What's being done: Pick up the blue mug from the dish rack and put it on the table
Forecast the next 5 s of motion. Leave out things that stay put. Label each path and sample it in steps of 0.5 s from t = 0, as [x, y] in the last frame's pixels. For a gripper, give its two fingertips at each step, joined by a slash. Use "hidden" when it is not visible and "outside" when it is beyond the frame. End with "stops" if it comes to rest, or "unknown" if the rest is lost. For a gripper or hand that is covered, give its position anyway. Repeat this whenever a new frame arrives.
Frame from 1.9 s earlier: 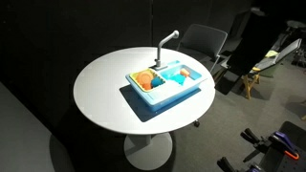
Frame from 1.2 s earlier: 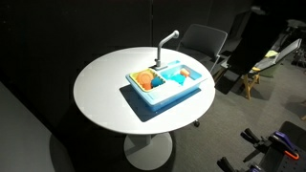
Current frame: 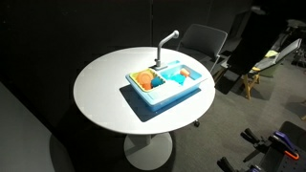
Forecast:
gripper: [232, 79]/[221, 90] [232, 79]/[221, 90] [227, 79]/[214, 90] [207, 66]/[192, 73] [193, 56]/[176, 61] [187, 52]/[170, 53] [183, 53]/[168, 54] [179, 57]/[165, 57] [175, 58]/[162, 56] [172, 61]/[160, 58] [174, 64]/[163, 59]

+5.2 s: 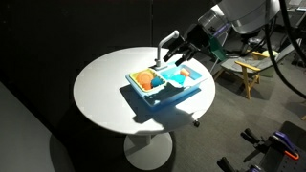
gripper: [175, 65]/[164, 61] [175, 69]/[165, 66] [174, 73]/[164, 70] [168, 78]/[158, 75] [161, 77]/[151, 74] [158, 78]/[149, 75] [157, 80]/[147, 78] [155, 83]/[145, 80] [152, 84]/[145, 82] [148, 83]/[147, 83] [147, 82]/[147, 82]

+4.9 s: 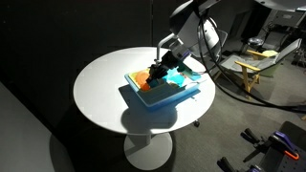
blue mug: [153, 83] [151, 81] [146, 77] [143, 75] [150, 75] [159, 72] [171, 67] [183, 66] [195, 66] [207, 63] [218, 62]
gripper: [148, 82]/[147, 82] [146, 81]/[145, 80] [141, 77]/[140, 77] [137, 76]/[137, 76] [142, 78]/[141, 78] [151, 75]/[150, 75] [164, 69]/[163, 69] [176, 69]/[175, 69] [186, 70]/[185, 70] [199, 66]/[197, 66] [210, 63]/[208, 63]

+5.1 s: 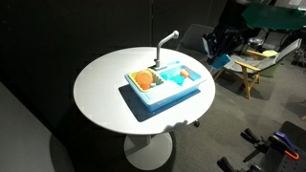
blue mug: [220, 62] [216, 69] [212, 79] [208, 91] [204, 97] [201, 100] [199, 103] [198, 105] [197, 107] stops
gripper: [211, 64]/[210, 64] [208, 71]/[207, 71] [202, 80]/[200, 80] [200, 93]/[198, 93] [198, 101]/[197, 101] [195, 104]/[194, 104] [192, 105]/[191, 105] [192, 107]/[191, 107] [195, 107]/[188, 108] [198, 104]/[183, 107] [194, 102]/[179, 106]

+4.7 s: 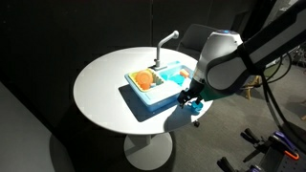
gripper: [196, 104]/[182, 107] [192, 101]/[177, 104] [196, 98]/[180, 102] [203, 92]/[185, 97] [208, 85]/[188, 90] [217, 74]/[195, 80] [225, 68]/[205, 75] [239, 64]/[220, 71] [248, 60]/[229, 67] [252, 56]/[233, 62] [252, 56]/[233, 62]

